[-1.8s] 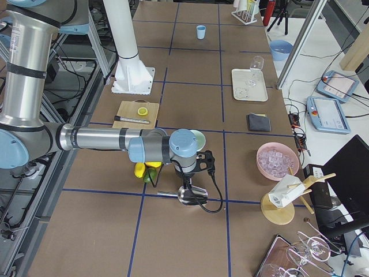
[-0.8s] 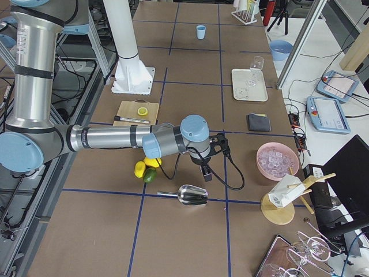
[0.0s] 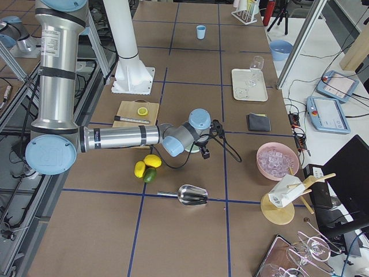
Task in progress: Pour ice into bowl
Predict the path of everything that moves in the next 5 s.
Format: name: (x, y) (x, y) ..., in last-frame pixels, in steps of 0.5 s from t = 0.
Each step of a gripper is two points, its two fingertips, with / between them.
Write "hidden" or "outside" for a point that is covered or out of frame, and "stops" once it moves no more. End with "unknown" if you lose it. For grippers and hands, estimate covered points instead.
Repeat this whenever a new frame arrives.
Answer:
pale green bowl: (195, 140) (197, 137) (198, 134) (202, 120) (202, 98) (202, 75) (202, 64) (200, 63) stops
robot's right gripper: (198, 140)/(205, 155) (200, 142)/(205, 155) (202, 146)/(203, 148) (206, 124)/(207, 124) (211, 92)/(211, 92) (208, 76)/(208, 77) (200, 70)/(200, 71) (201, 62)/(202, 70) (212, 59)/(213, 70) (227, 82)/(233, 94) (236, 129)/(246, 143)

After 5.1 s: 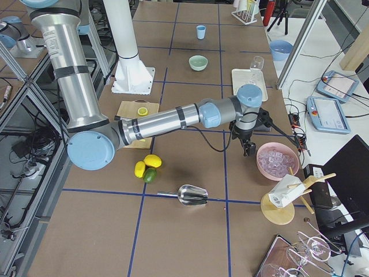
robot's left gripper: outside (216, 3)/(211, 7) (208, 7)/(204, 12) (207, 6)/(204, 12) (202, 14)/(200, 19) (199, 22)/(198, 27) (198, 27)/(197, 33) (198, 28)/(197, 34) (199, 28)/(198, 34) (200, 29)/(199, 35) (203, 30)/(203, 36)
robot's right gripper: (235, 136)/(246, 151) (226, 158)/(236, 176) (217, 162)/(225, 180) (213, 164)/(221, 182) stops

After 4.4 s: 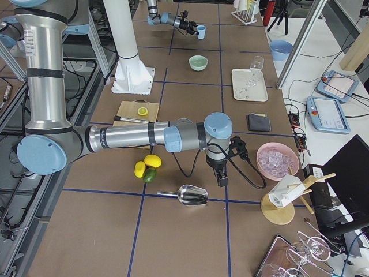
light blue cup: (201, 32) (201, 32) (202, 32) (202, 32) (202, 32) (202, 35) (202, 38) (202, 42) (203, 45) (204, 48) (203, 48)
robot's left gripper: (200, 29)/(199, 35) (203, 30)/(202, 36) (204, 30)/(204, 36) (204, 32)/(204, 38) (205, 34)/(204, 38) (206, 35)/(204, 39) (207, 39)/(205, 45) (208, 42)/(205, 50) (209, 42)/(206, 50) (210, 44)/(207, 52) (210, 44)/(207, 52)

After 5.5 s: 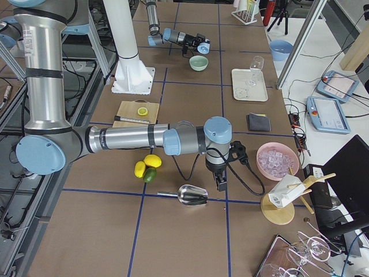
light blue cup: (203, 48) (203, 48) (202, 48) (202, 47) (202, 46) (200, 43) (195, 41) (190, 38) (187, 35) (188, 29) (188, 23)
robot's left gripper: (210, 44)/(207, 51) (209, 44)/(207, 50) (209, 44)/(207, 50) (208, 44)/(206, 50) (208, 44)/(206, 49) (206, 37)/(205, 45) (200, 38)/(197, 47) (193, 41)/(189, 45) (192, 39)/(188, 42) (193, 37)/(189, 40) (193, 27)/(188, 31)

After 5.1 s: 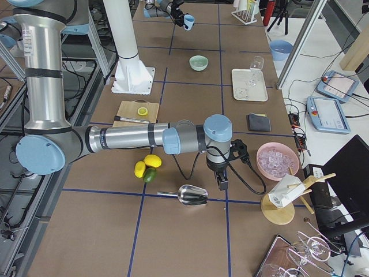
light blue cup: (189, 22) (194, 22) (198, 21) (201, 22) (202, 25) (203, 28) (203, 31) stops
robot's left gripper: (194, 26)/(188, 29) (197, 24)/(193, 27) (201, 26)/(200, 29) (205, 24)/(205, 28) (205, 28)/(205, 31) (206, 32)/(206, 36) (206, 33)/(206, 37) (205, 32)/(205, 37) (205, 30)/(205, 35) (206, 26)/(206, 32) (206, 26)/(206, 31)

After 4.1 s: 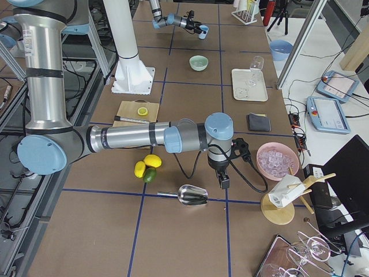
robot's left gripper: (206, 29)/(206, 34) (206, 26)/(206, 31) (207, 25)/(206, 31) (214, 19)/(212, 25) (221, 7)/(217, 15) outside/(218, 2) outside outside outside outside outside
robot's right gripper: (215, 167)/(222, 186) (215, 167)/(222, 186) (215, 167)/(222, 186) (216, 166)/(223, 185) (218, 159)/(224, 178) (221, 137)/(228, 156) (216, 112)/(222, 128) (208, 85)/(213, 99) (199, 64)/(202, 76) (197, 58)/(199, 68) (200, 58)/(200, 67)

